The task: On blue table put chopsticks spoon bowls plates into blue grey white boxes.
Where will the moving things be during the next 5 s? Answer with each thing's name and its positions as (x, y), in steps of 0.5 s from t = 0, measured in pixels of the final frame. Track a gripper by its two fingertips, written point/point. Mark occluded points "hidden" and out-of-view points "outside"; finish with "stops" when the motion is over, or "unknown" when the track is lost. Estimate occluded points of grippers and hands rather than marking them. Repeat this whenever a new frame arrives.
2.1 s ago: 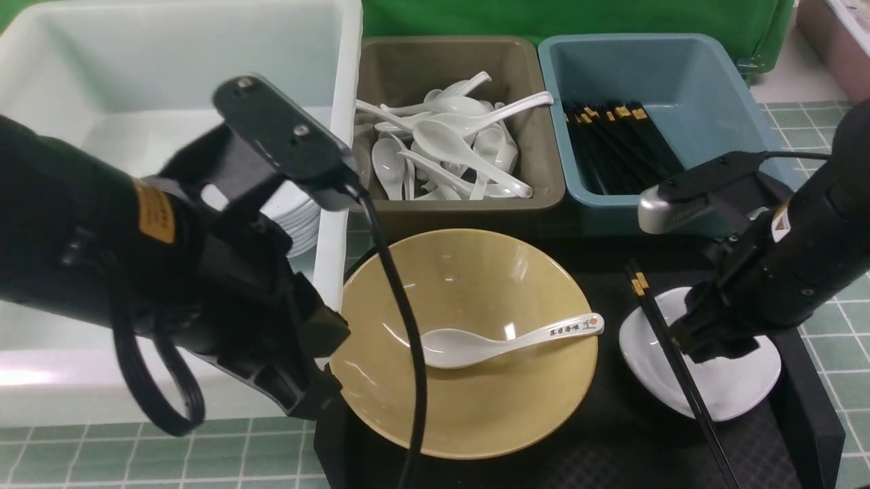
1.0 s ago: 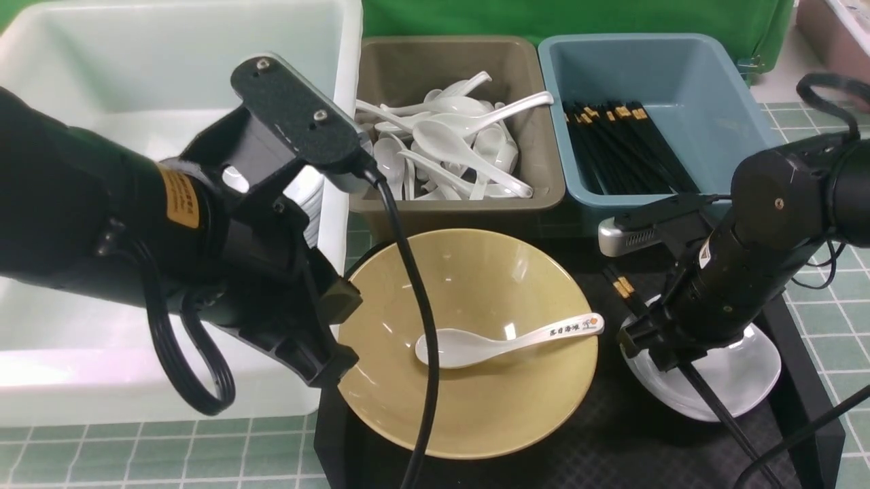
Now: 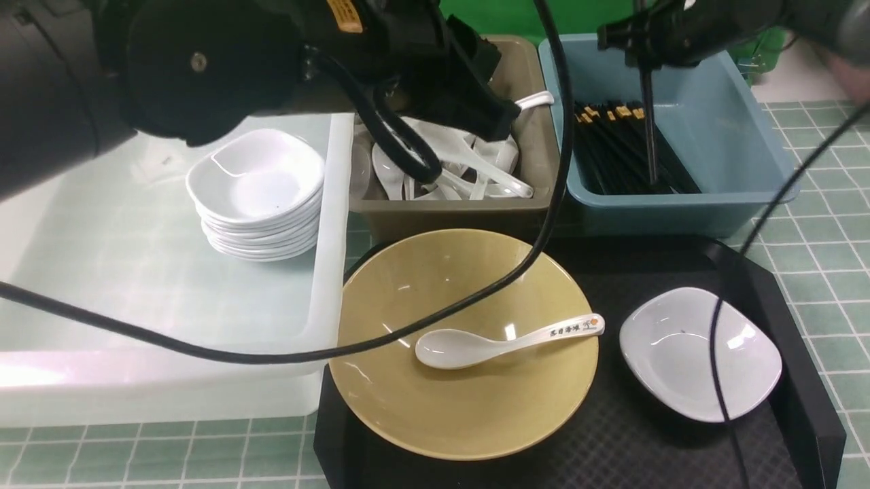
black chopsticks with gold bands: (647, 90) (637, 113) (626, 136) (620, 149) hidden hidden hidden (620, 149) stops
white soup spoon: (503, 342) (503, 342) (503, 342) (503, 342) (503, 342) (503, 335) (504, 323) (451, 95) (474, 130) (476, 139) (477, 144)
robot's left gripper: (485, 62)/(486, 63) (468, 98)/(468, 99) (376, 76)/(376, 77) (225, 353)/(226, 354) (258, 378)/(258, 378) (257, 377)/(258, 377) (260, 348)/(260, 349) (284, 327)/(285, 327) (307, 341)/(307, 341) (320, 243)/(321, 243) (407, 203)/(408, 203)
robot's right gripper: (626, 62)/(640, 62) (611, 137)/(630, 137) (625, 42)/(670, 31) (579, 183)/(611, 137) (518, 335)/(519, 280) (509, 368)/(502, 320) (513, 351)/(511, 337) (455, 128)/(461, 112) (462, 141)/(472, 132) (493, 117)/(535, 86) (600, 64)/(632, 39)

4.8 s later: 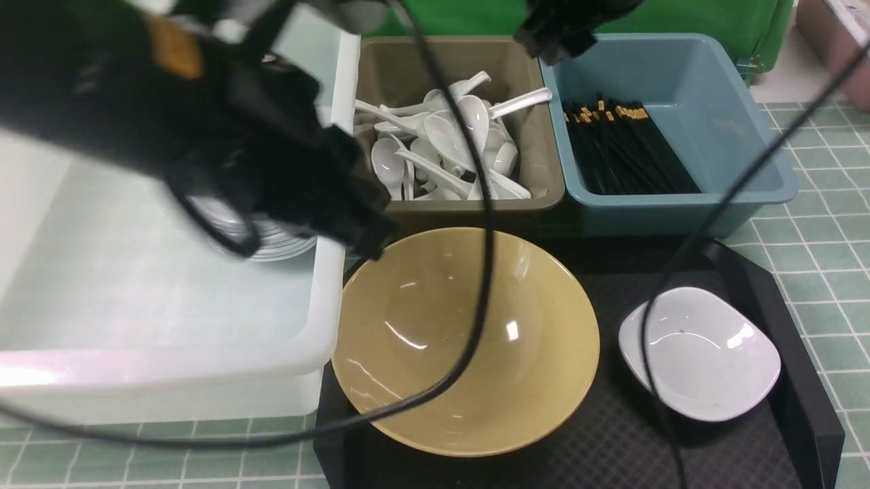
large yellow bowl: (465, 341) (465, 341) (465, 341) (465, 341) (473, 351) (491, 356) (512, 318) (472, 201) (225, 165) (60, 193) (61, 241)
robot's left gripper: (370, 201)/(371, 201) (428, 208)/(428, 208) (408, 213)/(416, 218) (402, 227)/(437, 249) (423, 268)/(449, 287) (434, 284)/(464, 305) (465, 278)/(466, 279) (394, 139)/(395, 139) outside outside outside
robot's right gripper: (546, 53)/(585, 23) (711, 182)/(730, 163) (757, 222)/(777, 202) (745, 207)/(766, 186) (738, 198)/(760, 176) (738, 199)/(761, 176) (743, 195)/(757, 180) (628, 110)/(631, 104) (359, 144)/(361, 137) (319, 159)/(322, 153) (316, 157)/(318, 150)

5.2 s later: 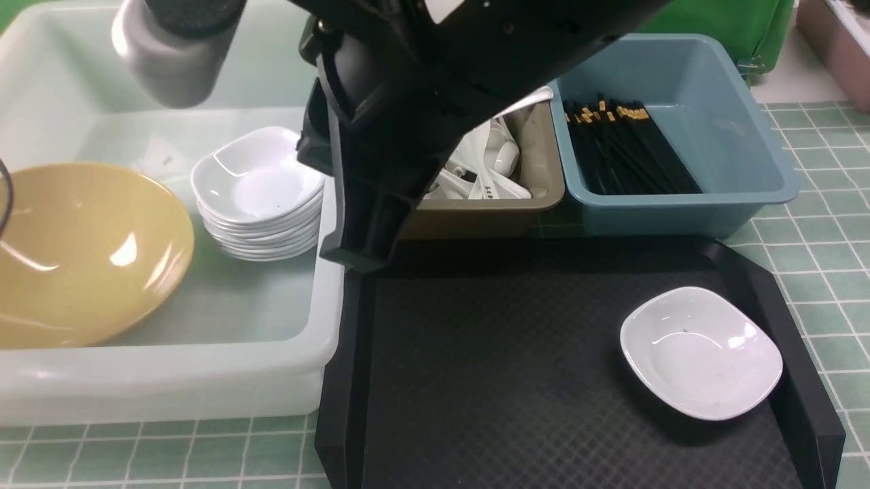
small white dish: (700, 353) (700, 353) (700, 353) (700, 353) (700, 353) (659, 320) (410, 89) (215, 104) (242, 159) (242, 169) (258, 173)
robot's left gripper: outside (9, 121)/(79, 100) (450, 247)/(508, 267) (627, 299)/(684, 325) (620, 341)/(666, 363) (629, 303)/(630, 304) (349, 48)/(350, 48) (141, 94)/(141, 94) (194, 145)/(198, 145) (165, 125)/(206, 130) (135, 28)/(148, 31)
robot's right gripper: (318, 158)/(320, 151) (451, 143)/(455, 136) (754, 184)/(759, 178) outside outside outside (628, 146)/(634, 137) (395, 167)/(400, 155) (403, 175)/(408, 163) (409, 182)/(414, 171) (517, 160)/(522, 148)

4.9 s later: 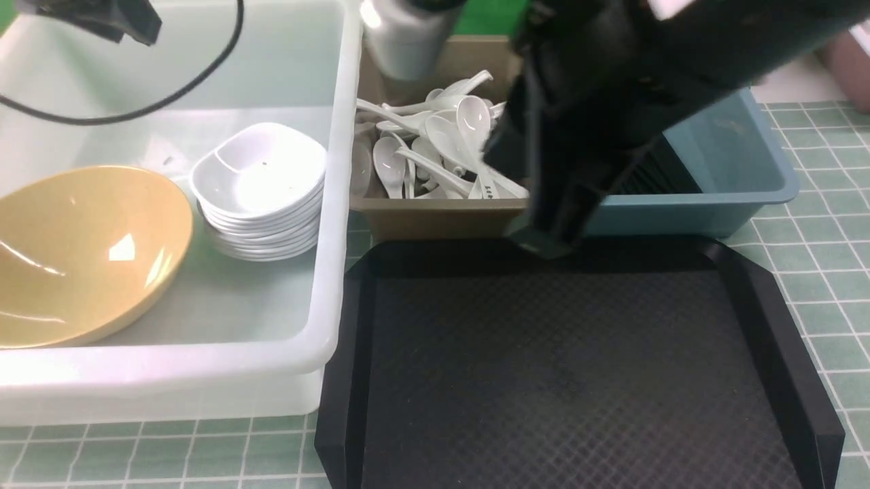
robot's left gripper: (130, 28)/(152, 31) (94, 184)/(94, 184) (33, 345)/(33, 345) (9, 387)/(9, 387) (18, 402)/(18, 403) stops
robot's right gripper: (503, 161)/(509, 148) (628, 219)/(635, 205) (817, 245)/(827, 224) outside outside outside outside outside outside outside outside

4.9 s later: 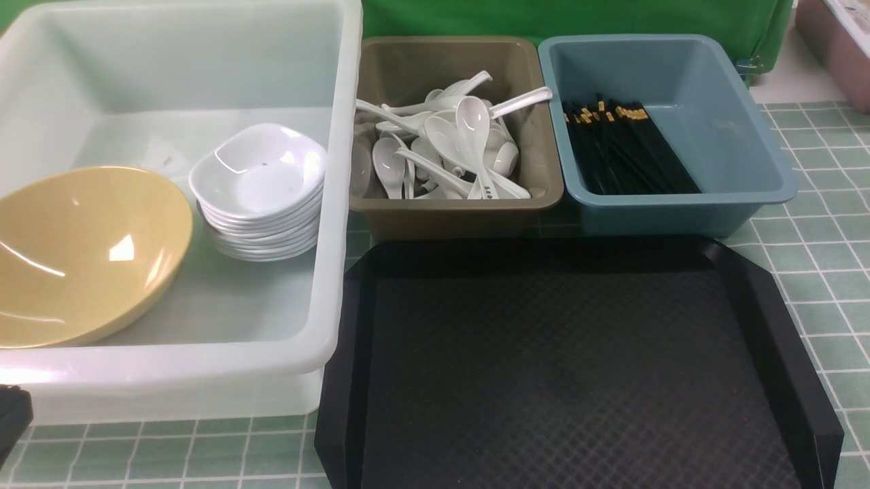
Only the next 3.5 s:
robot's left gripper: (18, 403)/(18, 403) (18, 403)/(18, 403) (0, 357)/(0, 357) (20, 406)/(21, 406) (46, 437)/(46, 437) stops

